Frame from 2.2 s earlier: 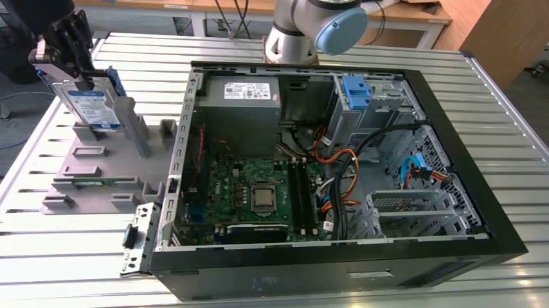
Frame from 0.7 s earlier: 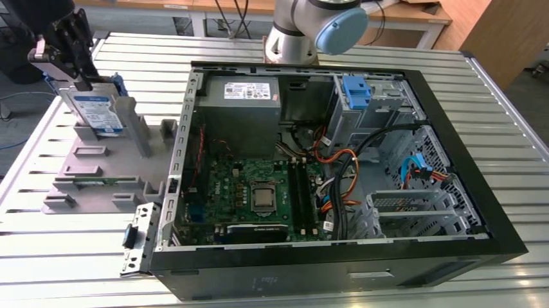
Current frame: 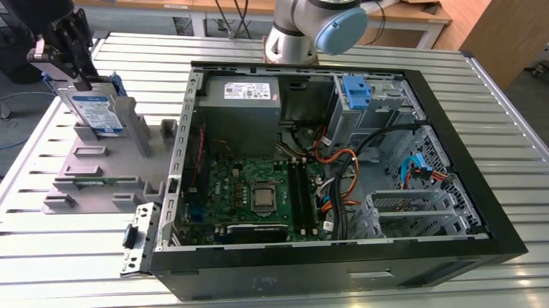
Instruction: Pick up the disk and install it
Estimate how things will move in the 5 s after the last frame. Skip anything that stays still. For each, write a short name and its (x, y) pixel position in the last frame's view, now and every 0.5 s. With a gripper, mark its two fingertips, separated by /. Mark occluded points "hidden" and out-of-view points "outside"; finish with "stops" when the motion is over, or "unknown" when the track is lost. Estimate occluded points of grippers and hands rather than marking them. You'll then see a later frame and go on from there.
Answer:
gripper: (90, 80)/(84, 92) (86, 80)/(80, 92) (83, 80)/(77, 92) (83, 78)/(76, 91) (82, 77)/(76, 90) (81, 76)/(75, 89) (81, 76)/(75, 89) (81, 73)/(73, 90) stops

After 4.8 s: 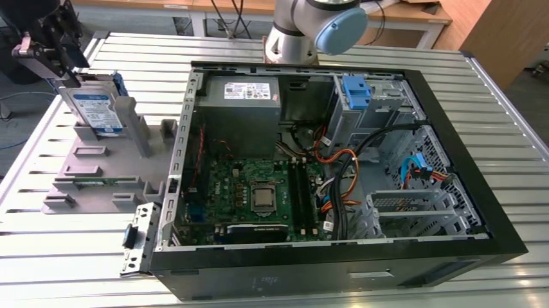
gripper: (80, 70)/(72, 89) (75, 70)/(67, 89) (73, 70)/(65, 89) (73, 73)/(64, 92) (71, 77)/(61, 95) stops

